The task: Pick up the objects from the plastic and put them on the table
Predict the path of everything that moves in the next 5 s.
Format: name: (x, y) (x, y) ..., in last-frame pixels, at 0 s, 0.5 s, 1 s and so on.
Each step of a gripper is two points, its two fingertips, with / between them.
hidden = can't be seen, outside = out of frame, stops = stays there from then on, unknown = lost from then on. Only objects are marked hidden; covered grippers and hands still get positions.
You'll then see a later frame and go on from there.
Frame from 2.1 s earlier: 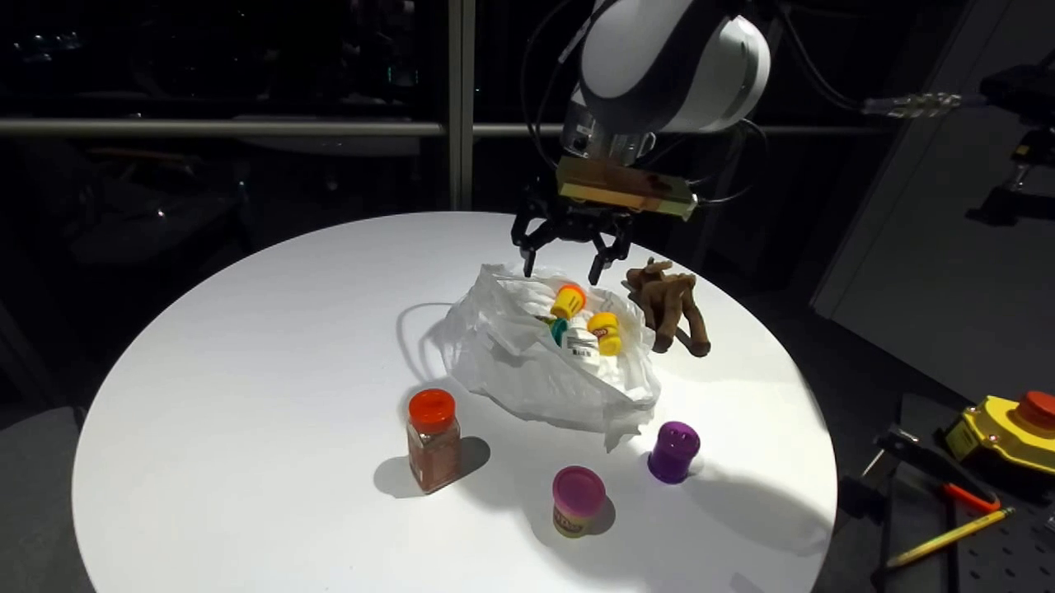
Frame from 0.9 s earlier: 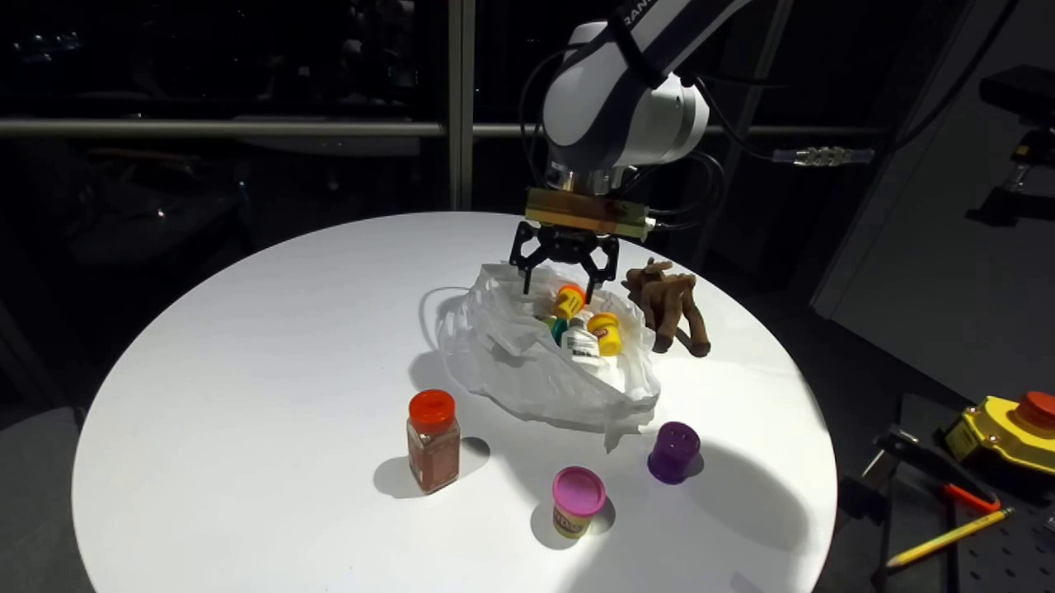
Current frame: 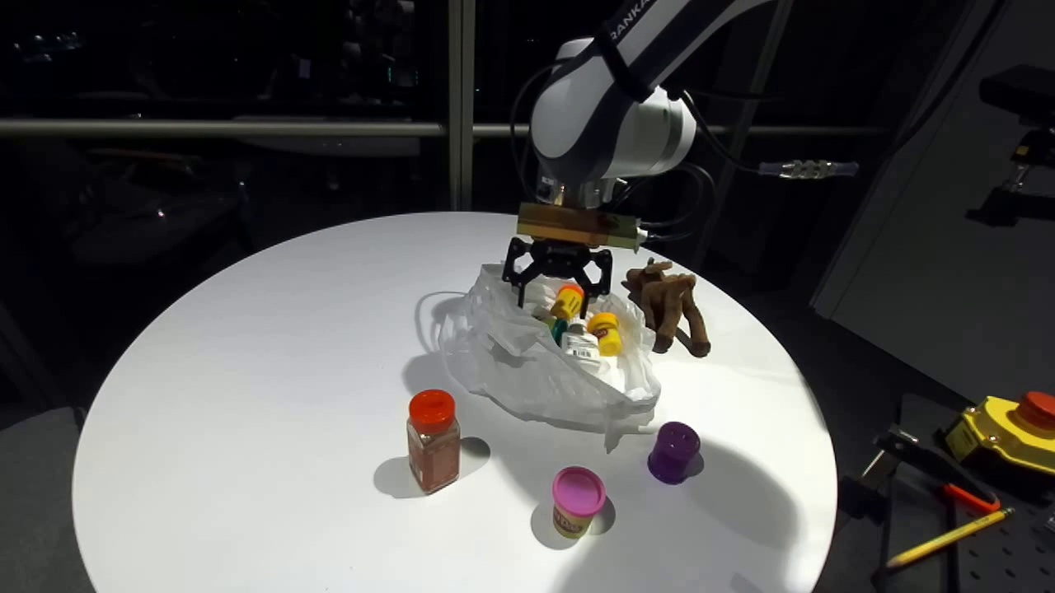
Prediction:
green Play-Doh tub: (552, 329) (552, 329) (549, 329) (548, 329) (547, 329) (542, 328) (566, 328) (595, 323) (638, 316) (695, 331) (726, 343)
yellow tub with orange lid: (567, 301) (567, 301) (567, 301) (567, 301) (567, 300) (571, 302) (579, 304) (589, 309) (599, 315) stops
yellow tub with yellow lid: (605, 333) (605, 333) (605, 333) (605, 333) (605, 333) (605, 333) (625, 339) (643, 344) (653, 346) stops
white bottle: (584, 349) (584, 349) (584, 349) (583, 349) (581, 349) (578, 350) (600, 355) (619, 359) (630, 359) stops
white plastic bag: (547, 352) (547, 352) (547, 352) (546, 352) (545, 352) (542, 353) (561, 357) (579, 360) (592, 362) stops
gripper: (582, 316)/(525, 309) (563, 319)/(509, 304) (568, 315)/(517, 297) (576, 326)/(525, 311) (560, 324)/(509, 310) (551, 328)/(520, 320) (564, 324)/(534, 314) (610, 333)/(580, 319) (642, 315)/(609, 293) (729, 336)/(693, 316) (738, 355)/(702, 341)

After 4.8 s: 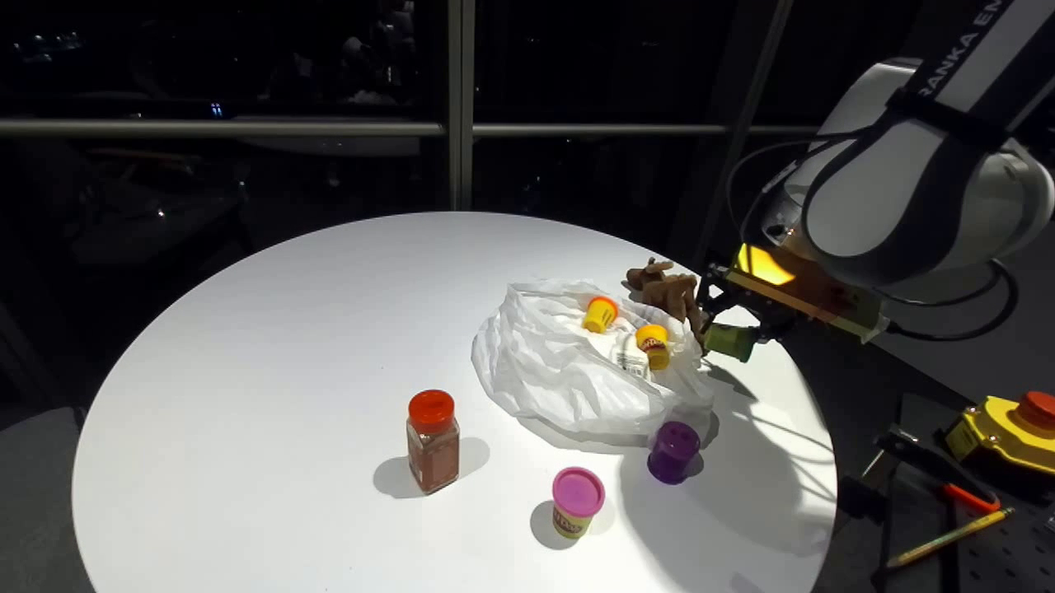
gripper: (741, 348)/(704, 332) (726, 365)/(692, 353) (728, 360)/(676, 345) (738, 353)/(682, 336) (763, 332)/(704, 310) (716, 318)/(654, 300) (654, 301)/(592, 283) (640, 309)/(583, 291) (622, 313)/(570, 292) (619, 322)/(570, 302) (610, 321)/(579, 308)

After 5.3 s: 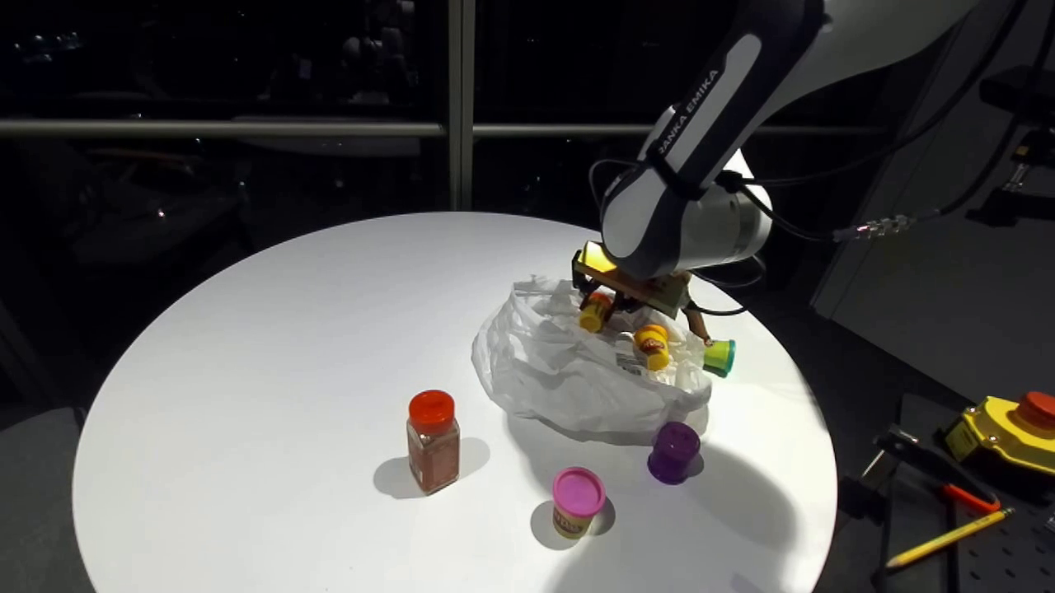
yellow tub with orange lid: (597, 311) (600, 303) (559, 333) (525, 379) (509, 424) (494, 468) stops
gripper: (606, 318)/(584, 308) (610, 305)/(586, 294) (581, 326)/(551, 315) (532, 421)/(491, 419) (523, 476)/(482, 482) (518, 446)/(460, 453) (550, 403)/(473, 407) (641, 304)/(574, 286) (679, 280)/(614, 261) (664, 305)/(602, 288) (655, 340)/(597, 326)

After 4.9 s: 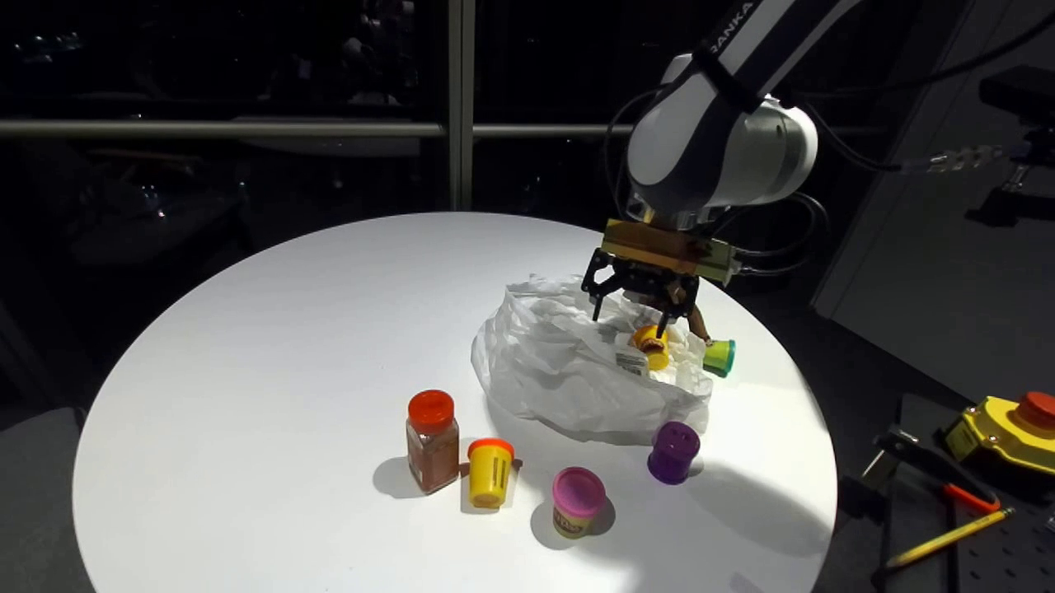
gripper: (658, 334)/(599, 319) (644, 343)/(589, 328) (636, 344)/(585, 329) (622, 342)/(596, 334) (618, 333)/(602, 328) (640, 341)/(594, 331) (646, 340)/(592, 332) (642, 335)/(587, 329) (639, 334)/(584, 329) (628, 341)/(587, 338) (618, 343)/(597, 341)

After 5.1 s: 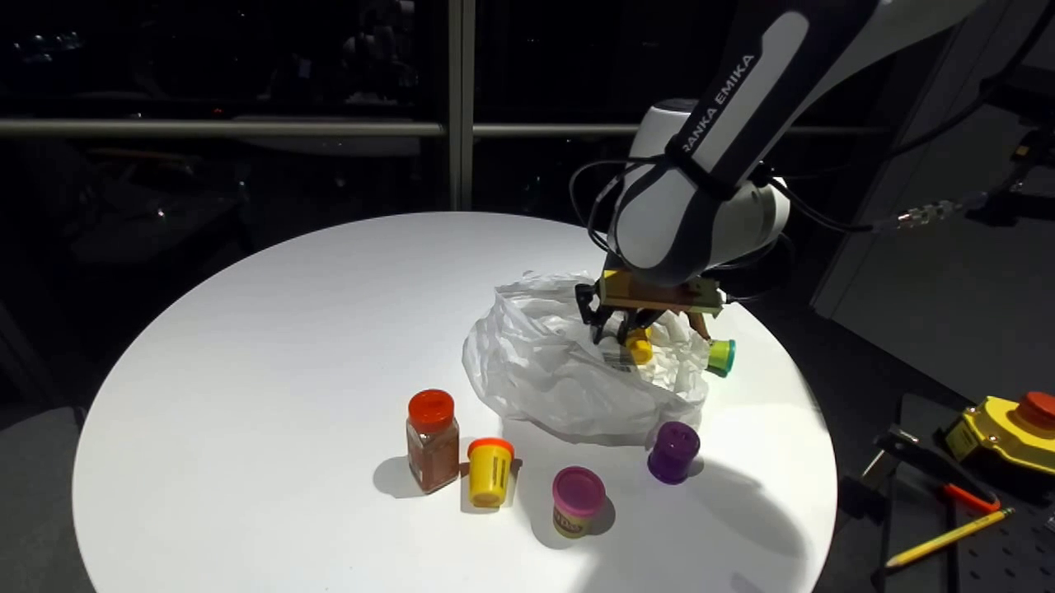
yellow tub with orange lid: (490, 471) (490, 471) (490, 471) (490, 471) (490, 471) (490, 471) (489, 471) (479, 459) (471, 446) stops
white bottle: (615, 356) (587, 323) (560, 290) (535, 336) (543, 440) (554, 502) (537, 514) (523, 500) (521, 488) stops
gripper: (618, 343)/(598, 341) (607, 309)/(586, 306) (592, 261)/(570, 251) (533, 259)/(509, 242) (546, 393)/(518, 387) (548, 448)/(518, 447) (529, 468)/(498, 470) (514, 447)/(484, 447) (524, 441)/(496, 441) (548, 438)/(494, 438) (615, 329)/(548, 304)

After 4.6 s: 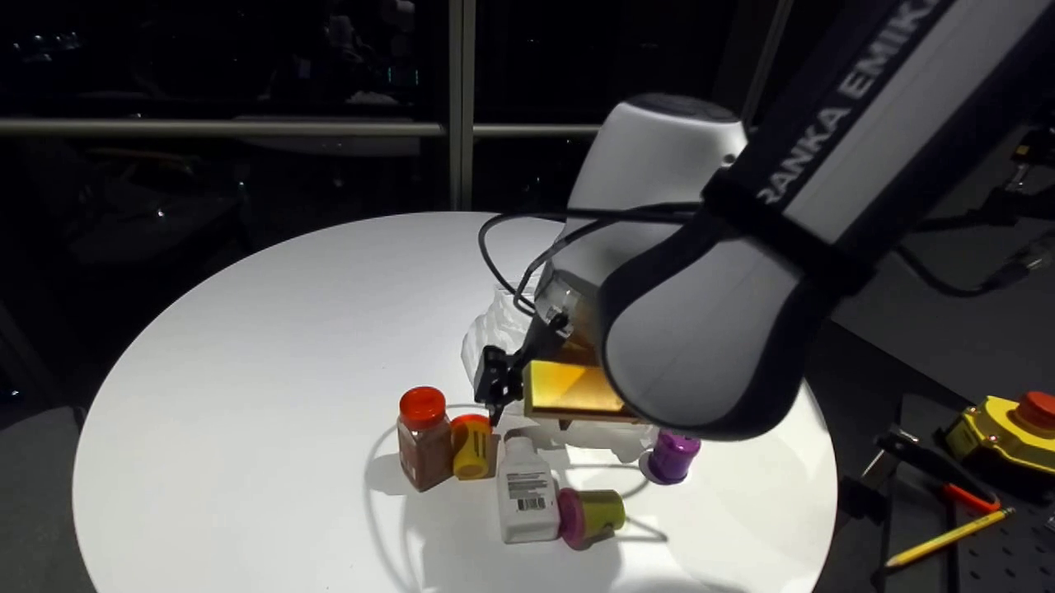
yellow tub with yellow lid: hidden (636, 341) (636, 341) (636, 341) (636, 341) (635, 341) (637, 340) (652, 331) (689, 331) (757, 371) (750, 384)
gripper: (557, 424)/(495, 422) (632, 305)/(568, 277) (672, 278)/(614, 254) (679, 316)/(622, 300) (669, 338)/(613, 323) (653, 338)/(601, 325) (643, 347)/(614, 341) (647, 330)/(618, 321) (694, 338)/(662, 330) (772, 379)/(736, 372) (752, 393)/(716, 389)

